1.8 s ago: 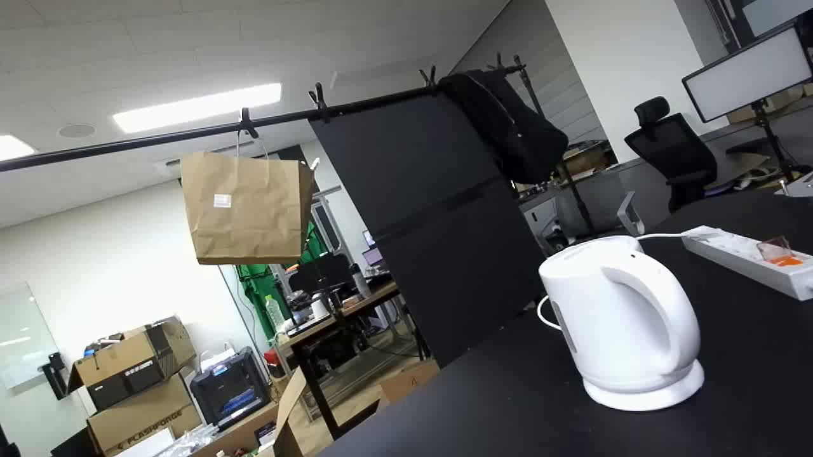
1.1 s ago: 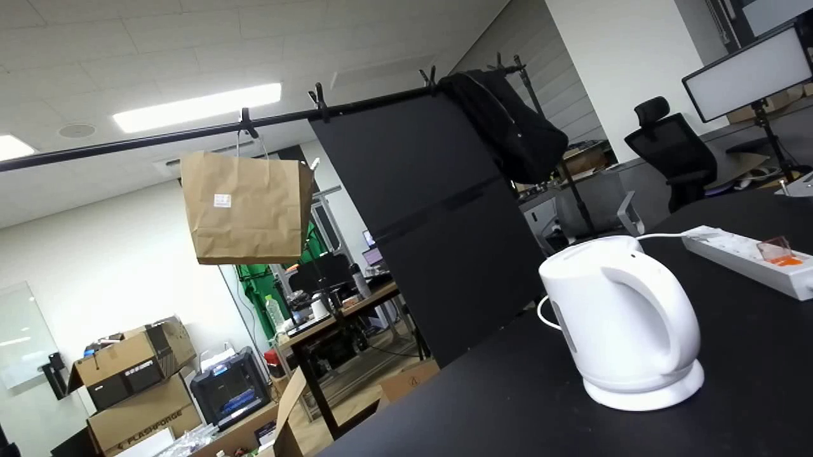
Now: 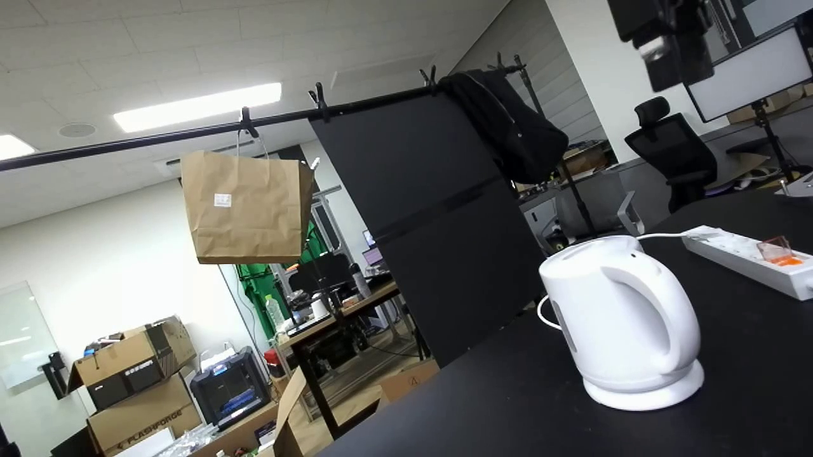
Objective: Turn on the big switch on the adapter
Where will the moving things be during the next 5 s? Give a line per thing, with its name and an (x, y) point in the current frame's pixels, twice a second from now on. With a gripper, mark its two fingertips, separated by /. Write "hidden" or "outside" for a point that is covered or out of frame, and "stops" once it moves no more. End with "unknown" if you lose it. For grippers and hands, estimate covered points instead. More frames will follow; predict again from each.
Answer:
black robot gripper: (666, 88)/(699, 83) (651, 144)/(673, 138) (656, 155)/(663, 152) (677, 164)/(684, 161) (698, 173)/(705, 170) (715, 180)/(722, 178) (716, 181)/(722, 178) (719, 182)/(725, 179) (723, 183)/(730, 180) (728, 183)/(735, 181) (740, 187)/(747, 184)

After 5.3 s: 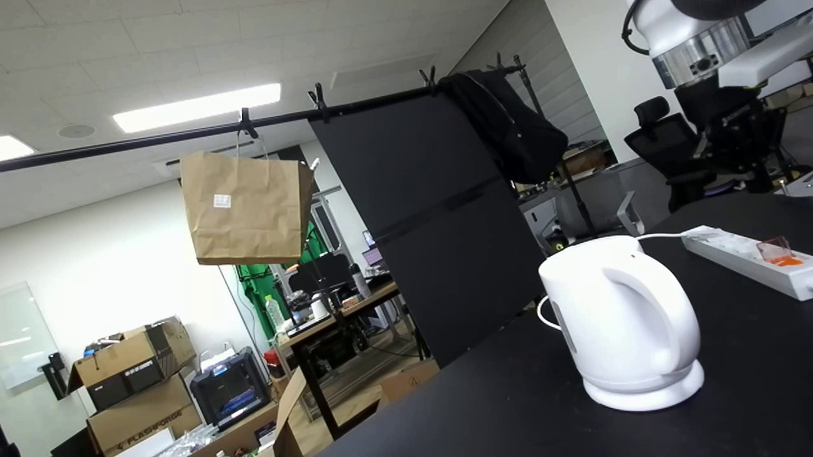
black robot gripper: (757, 193)/(765, 190) (781, 206)/(790, 203) (785, 209)/(794, 207) (783, 212)/(792, 209) (788, 219)/(797, 216) (801, 236)/(810, 234) (794, 250)/(803, 248) (787, 261)/(796, 258) stops

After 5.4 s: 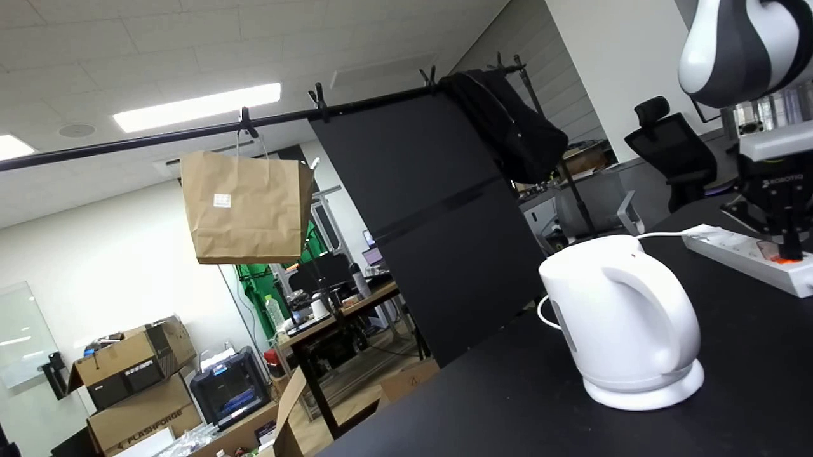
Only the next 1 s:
black robot gripper: (786, 260)/(796, 260) (797, 239)/(803, 237) (809, 217)/(810, 215)

